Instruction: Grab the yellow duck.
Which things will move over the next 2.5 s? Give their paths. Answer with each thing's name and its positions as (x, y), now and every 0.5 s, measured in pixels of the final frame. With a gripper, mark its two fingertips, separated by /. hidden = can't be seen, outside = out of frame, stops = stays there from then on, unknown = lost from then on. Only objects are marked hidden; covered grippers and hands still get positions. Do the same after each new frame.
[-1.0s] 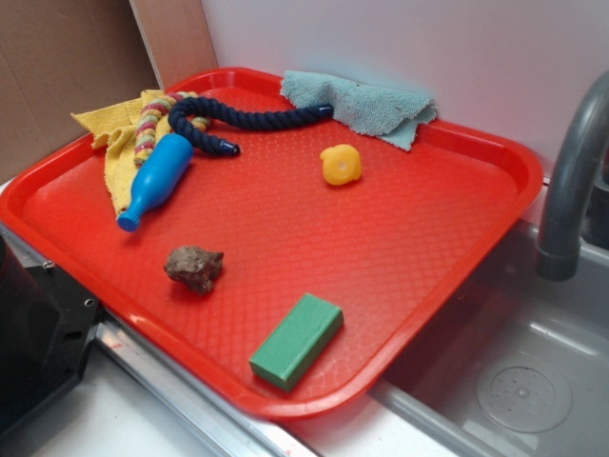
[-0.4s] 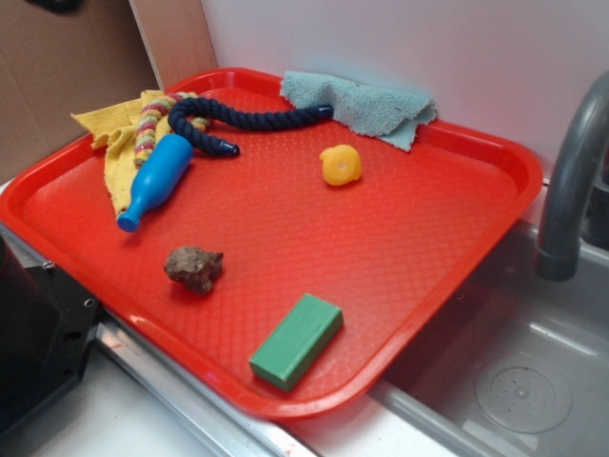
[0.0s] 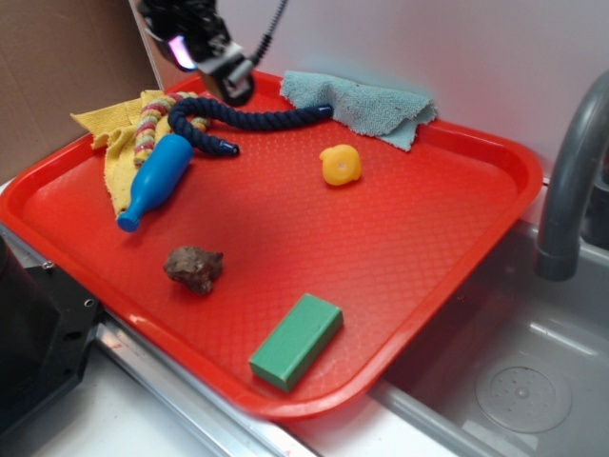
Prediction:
yellow rubber duck: (341, 165) (341, 165) (341, 165) (341, 165) (344, 162) (257, 107)
robot's right gripper: (205, 71)/(243, 97) (276, 118)/(315, 144) (328, 132)/(351, 164) (343, 151)/(354, 187) (352, 159)/(361, 189) (264, 106)/(281, 128)

